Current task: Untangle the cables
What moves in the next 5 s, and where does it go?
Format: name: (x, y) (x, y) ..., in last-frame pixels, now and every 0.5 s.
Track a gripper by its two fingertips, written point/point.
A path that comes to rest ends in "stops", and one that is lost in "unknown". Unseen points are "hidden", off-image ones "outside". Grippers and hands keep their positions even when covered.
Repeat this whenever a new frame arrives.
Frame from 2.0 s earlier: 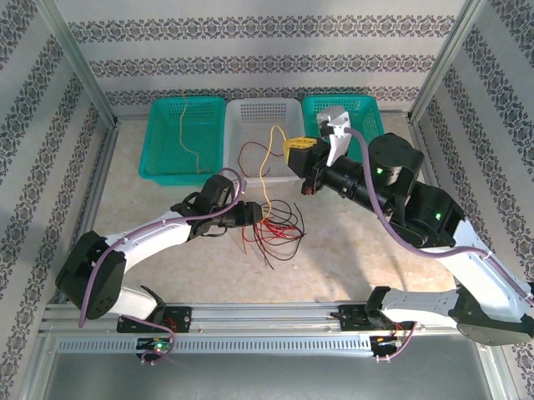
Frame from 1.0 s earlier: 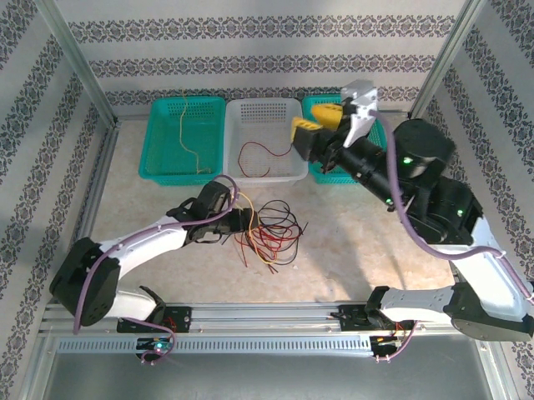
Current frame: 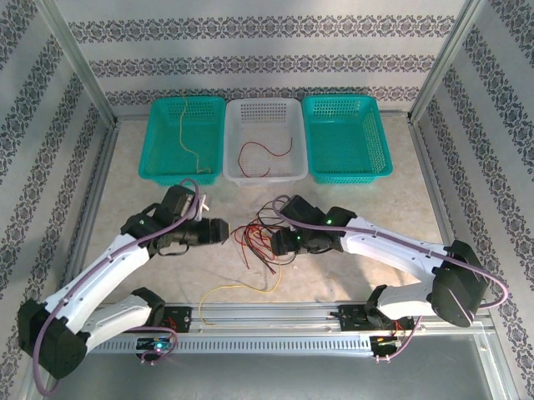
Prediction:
yellow cable: (254, 285) (254, 285) (255, 276) (265, 250) (285, 220) (285, 183) (271, 162) (266, 152) (261, 136) (256, 116) (232, 93)
red cable: (267, 239) (267, 239) (267, 238) (271, 235) (279, 232) (281, 227) (267, 233) (264, 216) (264, 212) (267, 215) (264, 216)
red cable: (264, 242) (264, 242) (265, 241) (269, 238) (279, 236) (280, 230) (269, 238) (267, 224) (267, 221) (267, 223) (267, 225)
red cable: (260, 242) (260, 242) (261, 240) (266, 237) (275, 235) (278, 230) (263, 238) (261, 225) stops
black cable: (274, 240) (274, 240) (273, 239) (277, 236) (286, 232) (285, 238) (279, 252) (277, 240) stops
robot's left gripper: (213, 235)/(228, 233) (203, 286)/(222, 285) (219, 287)/(222, 287) (254, 239)/(254, 239) (273, 203)/(273, 203) (269, 158)/(269, 158) (251, 132)/(251, 132) (236, 120)/(236, 120) (239, 117)/(239, 117) (234, 109)/(234, 109) (210, 91)/(210, 91)
robot's right gripper: (277, 246)/(296, 244) (279, 228)/(298, 230) (283, 215)/(300, 220) (289, 202)/(306, 207) (301, 185)/(321, 191) (289, 189)/(306, 197) (274, 218)/(290, 225) (288, 202)/(306, 209) (259, 199)/(280, 201) (264, 191)/(270, 192) (270, 210)/(279, 211)

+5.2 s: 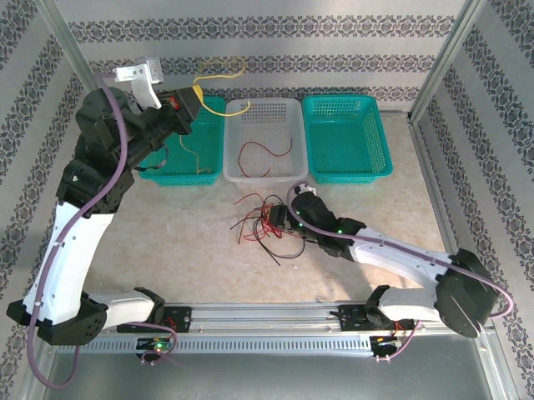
yellow cable: (221, 83) (191, 91) (187, 108) (189, 119) stops
red cable: (263, 217) (263, 221) (263, 222) (263, 222) (263, 222) (263, 222) (263, 222) (266, 212) (269, 202) (274, 200) (280, 200)
red cable: (267, 226) (271, 231) (271, 233) (271, 233) (271, 233) (270, 233) (270, 233) (266, 223) (263, 213) (259, 211) (255, 210)
red cable: (260, 225) (264, 228) (265, 229) (265, 229) (265, 229) (265, 229) (265, 229) (262, 222) (259, 214) (254, 212) (249, 212)
black cable: (264, 221) (264, 221) (264, 221) (264, 221) (264, 221) (264, 221) (264, 221) (264, 215) (263, 208) (258, 207) (253, 208)
black cable: (276, 238) (276, 238) (276, 238) (276, 238) (276, 238) (276, 238) (276, 238) (273, 228) (270, 219) (266, 215) (262, 214)
robot's left gripper: (198, 89)/(198, 89) (176, 86)/(176, 86) (177, 106)/(177, 106) (177, 135)/(191, 131) (161, 122)/(175, 116) (230, 195)/(239, 195) (256, 223)/(265, 223) (262, 224)/(272, 224) (254, 226)/(263, 226) (246, 225)/(253, 226) (244, 227)/(246, 227)
robot's right gripper: (273, 212)/(289, 215) (285, 211)/(303, 215) (286, 213)/(305, 216) (287, 213)/(308, 216) (282, 224)/(300, 224) (282, 232)/(293, 231) (286, 235)/(286, 235) (271, 210)/(272, 210) (277, 195)/(277, 195) (286, 190)/(286, 190) (304, 184)/(304, 184)

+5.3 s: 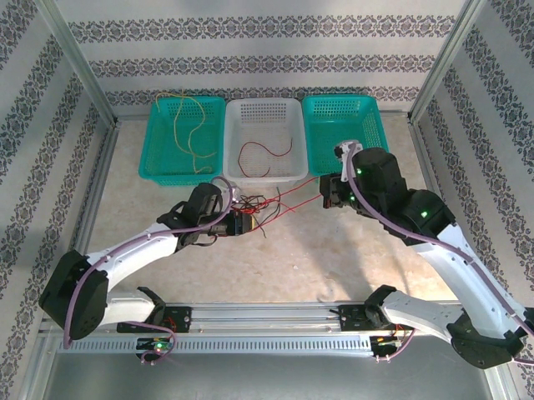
red cable: (284, 200) (270, 202) (256, 204) (253, 197) (253, 188) (267, 183) (265, 182) (266, 192) (258, 188) (259, 163) (265, 154)
red cable: (253, 210) (248, 216) (243, 222) (243, 221) (244, 218) (239, 212) (245, 214) (267, 217) (254, 216) (260, 209) (251, 202)
red cable: (246, 212) (243, 219) (239, 225) (240, 224) (241, 221) (235, 216) (240, 218) (257, 219) (248, 220) (255, 214) (249, 205)
black cable: (249, 208) (245, 213) (241, 218) (239, 219) (237, 219) (235, 215) (237, 217) (243, 220) (236, 220) (238, 217) (235, 216)
black cable: (259, 212) (254, 219) (249, 226) (247, 224) (247, 220) (244, 213) (245, 216) (263, 223) (250, 223) (253, 215) (249, 211)
robot's left gripper: (249, 224)/(253, 224) (228, 231)/(245, 229) (233, 230)/(251, 226) (214, 202)/(241, 205) (227, 201)/(251, 203) (228, 208)/(248, 207) (225, 210)/(247, 209) (225, 202)/(245, 208) (241, 178)/(251, 182) (243, 158)/(243, 158) (224, 155)/(224, 155)
robot's right gripper: (323, 179)/(323, 179) (306, 174)/(306, 174) (269, 186)/(269, 186) (265, 174)/(265, 174) (262, 165)/(262, 165) (295, 157)/(295, 157) (293, 155)/(293, 155) (267, 163)/(268, 163) (260, 172)/(260, 171) (259, 184)/(279, 180) (294, 191)/(295, 192)

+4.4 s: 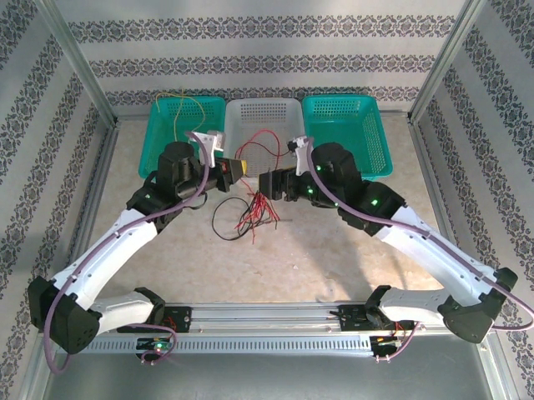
red cable: (259, 167) (260, 148) (279, 171) (283, 165) (265, 170) (263, 169) (260, 167) (256, 163) (251, 160) (251, 159) (252, 147)
red cable: (259, 212) (260, 200) (225, 211) (239, 222) (264, 212) (265, 223) (266, 234) stops
red cable: (255, 217) (258, 203) (223, 215) (237, 224) (256, 212) (255, 217) (254, 223) stops
black cable: (253, 217) (252, 208) (239, 218) (247, 218) (271, 216) (269, 223) (266, 229) stops
robot's left gripper: (244, 163)/(245, 163) (232, 154)/(232, 154) (213, 170)/(214, 170) (235, 172)/(236, 172) (243, 154)/(243, 154) (239, 145)/(239, 145) (228, 145)/(228, 145) (231, 148)/(231, 148) (220, 140)/(220, 140) (217, 131)/(217, 131) (219, 126)/(219, 126)
robot's right gripper: (259, 178)/(277, 174) (282, 188)/(284, 188) (336, 189)/(337, 189) (323, 162)/(326, 163) (262, 186)/(285, 182) (264, 201)/(277, 201) (282, 206)/(301, 207) (289, 173)/(316, 167) (290, 191)/(314, 189) (280, 207)/(303, 207) (271, 196)/(297, 194)

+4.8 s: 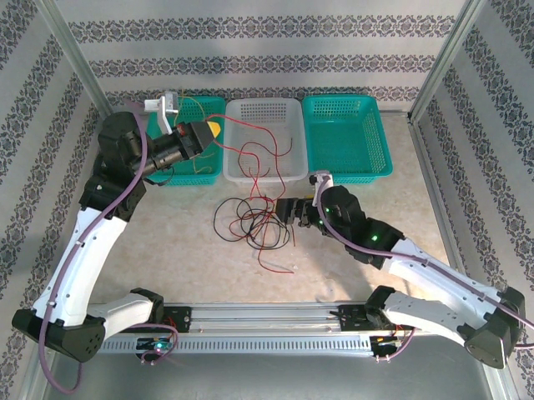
red cable: (253, 160) (251, 127) (249, 95) (252, 93) (258, 112) (265, 131) (267, 143) (266, 148) stops
red cable: (267, 236) (271, 238) (275, 240) (277, 240) stops
robot's left gripper: (218, 127)/(218, 127) (219, 123)/(219, 123) (205, 72)/(205, 72) (203, 48)/(203, 48) (227, 72)/(227, 72) (242, 97)/(242, 97) (239, 127)/(260, 118) (208, 140)/(230, 139) (212, 200)/(225, 196) stops
robot's right gripper: (278, 201)/(304, 199) (267, 184)/(290, 185) (282, 220)/(303, 221) (283, 218)/(306, 220) (294, 211)/(316, 214) (299, 210)/(321, 213) (298, 212)/(321, 215) (289, 220)/(309, 222) (253, 237)/(274, 232) (250, 239)/(266, 234) (261, 233)/(261, 233)

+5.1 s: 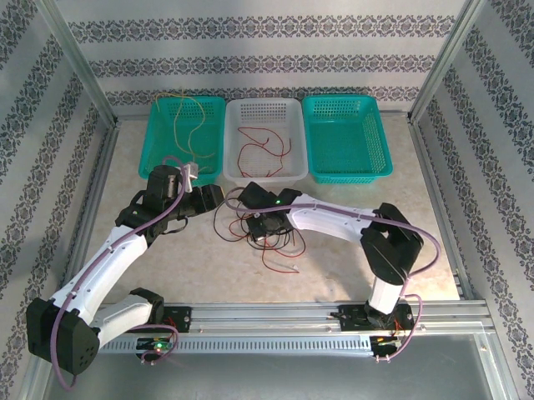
red cable: (279, 242) (272, 236) (274, 198) (270, 189) (264, 175) (262, 162) (259, 130) (258, 111) (258, 114) (257, 142) (257, 154)
robot's left gripper: (211, 198)/(223, 194) (228, 186)/(237, 183) (256, 178)/(263, 181) (265, 176)/(266, 177) (265, 156)/(265, 156) (260, 131)/(260, 131) (259, 85)/(259, 85) (258, 71)/(258, 71) (263, 67)/(263, 67) (259, 108)/(280, 107) (227, 151)/(247, 151)
robot's right gripper: (260, 230)/(261, 230) (261, 192)/(261, 192) (272, 144)/(272, 144) (270, 140)/(270, 140) (277, 151)/(294, 156) (276, 191)/(290, 200) (272, 217)/(285, 225) (292, 221)/(304, 230) (296, 225)/(307, 234) (297, 222)/(309, 230) (283, 215)/(298, 221)

